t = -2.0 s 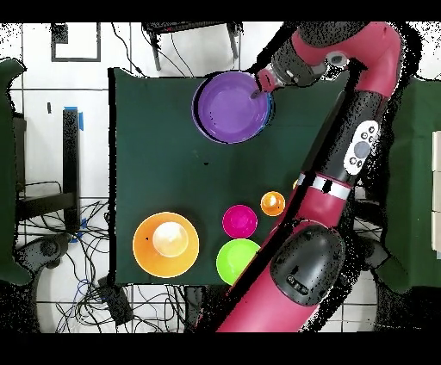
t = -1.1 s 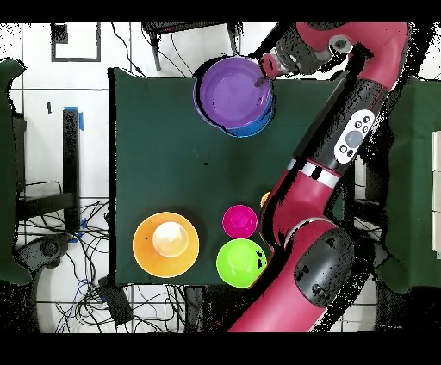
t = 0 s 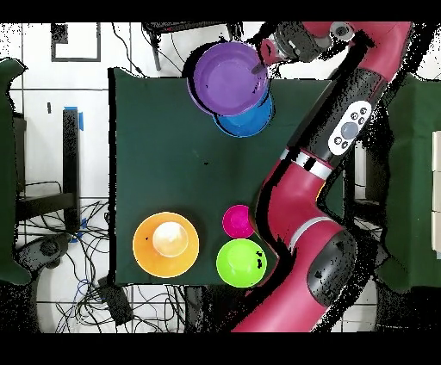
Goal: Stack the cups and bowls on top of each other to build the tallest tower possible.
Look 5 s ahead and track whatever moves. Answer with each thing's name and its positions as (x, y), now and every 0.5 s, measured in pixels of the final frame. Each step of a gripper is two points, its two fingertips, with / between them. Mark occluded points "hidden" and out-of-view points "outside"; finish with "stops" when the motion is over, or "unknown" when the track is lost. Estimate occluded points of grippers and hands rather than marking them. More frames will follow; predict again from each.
purple bowl: (229, 79) (234, 80) (241, 82) (247, 87) (248, 92) (247, 96) (245, 96) (244, 91) (243, 92) (244, 94) (244, 98)
gripper: (256, 70)/(256, 70) (260, 71)/(260, 71) (266, 71)/(266, 71) (270, 75)/(270, 75) (270, 81)/(270, 81) (269, 85)/(269, 85) (267, 84)/(267, 84) (264, 77)/(264, 77) (265, 78)/(265, 78) (265, 80)/(265, 80) (266, 85)/(266, 85)

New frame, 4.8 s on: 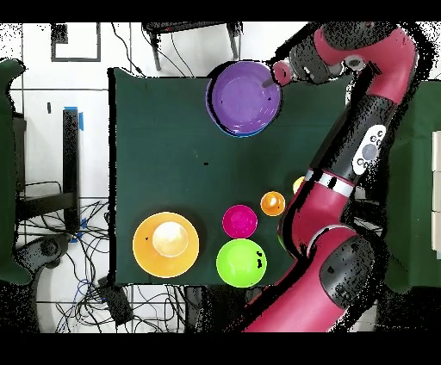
purple bowl: (245, 98) (243, 98) (245, 101) (247, 104) (249, 104) (248, 103) (246, 104) (244, 103) (241, 105) (238, 106) (235, 106)
gripper: (266, 84)/(266, 84) (264, 85)/(264, 85) (267, 89)/(267, 89) (267, 92)/(267, 92) (271, 92)/(271, 92) (270, 91)/(270, 91) (267, 91)/(267, 91) (265, 88)/(265, 88) (260, 90)/(260, 90) (257, 91)/(257, 91) (254, 90)/(254, 90)

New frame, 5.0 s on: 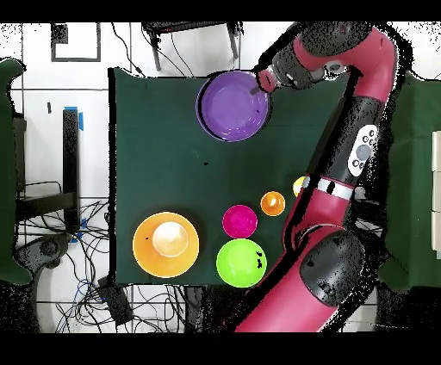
purple bowl: (234, 106) (236, 107) (237, 107) (238, 108) (238, 109) (238, 109) (240, 108) (243, 106) stops
gripper: (254, 90)/(254, 90) (256, 91)/(256, 91) (257, 92)/(257, 92) (257, 92)/(257, 92) (258, 93)/(258, 93) (258, 93)/(258, 93) (259, 93)/(259, 93) (263, 92)/(263, 92) (266, 91)/(266, 91) (266, 91)/(266, 91) (263, 92)/(269, 89)

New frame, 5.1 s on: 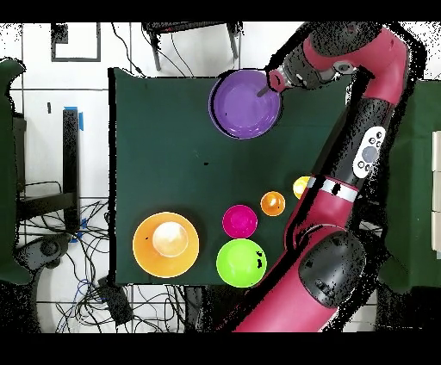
gripper: (261, 93)/(271, 88) (261, 93)/(271, 88) (261, 93)/(271, 88) (262, 89)/(273, 84) (269, 79)/(281, 73) (273, 73)/(285, 66) (279, 81)/(290, 72) (293, 87)/(304, 77) (290, 98)/(302, 88) (272, 120)/(284, 111) (255, 144)/(267, 134)

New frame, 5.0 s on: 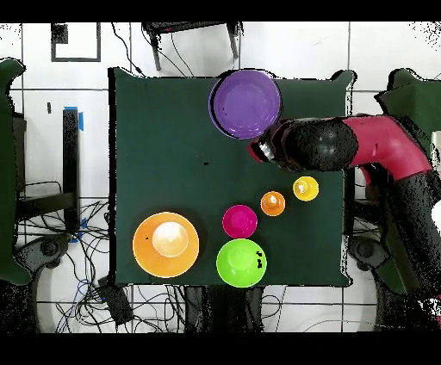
gripper: (255, 144)/(267, 134) (241, 162)/(254, 154) (221, 168)/(235, 161) (196, 170)/(210, 164) (186, 167)/(200, 161) (190, 170)/(204, 166) (195, 176)/(208, 172) (191, 187)/(204, 182) (197, 198)/(210, 194) (206, 201)/(218, 198) (218, 206)/(230, 203)

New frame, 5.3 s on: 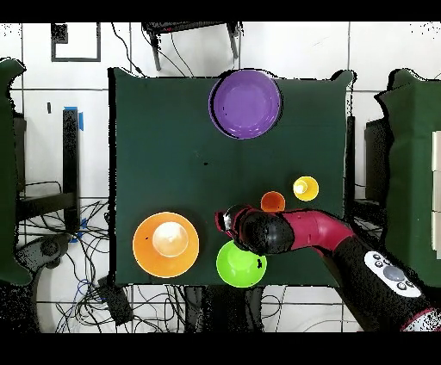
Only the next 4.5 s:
gripper: (220, 213)/(232, 210) (218, 222)/(230, 219) (217, 224)/(230, 221) (205, 224)/(218, 220) (189, 224)/(202, 219) (187, 223)/(199, 218) (186, 225)/(198, 222) (189, 230)/(201, 226) (192, 233)/(204, 230) (198, 232)/(199, 232)

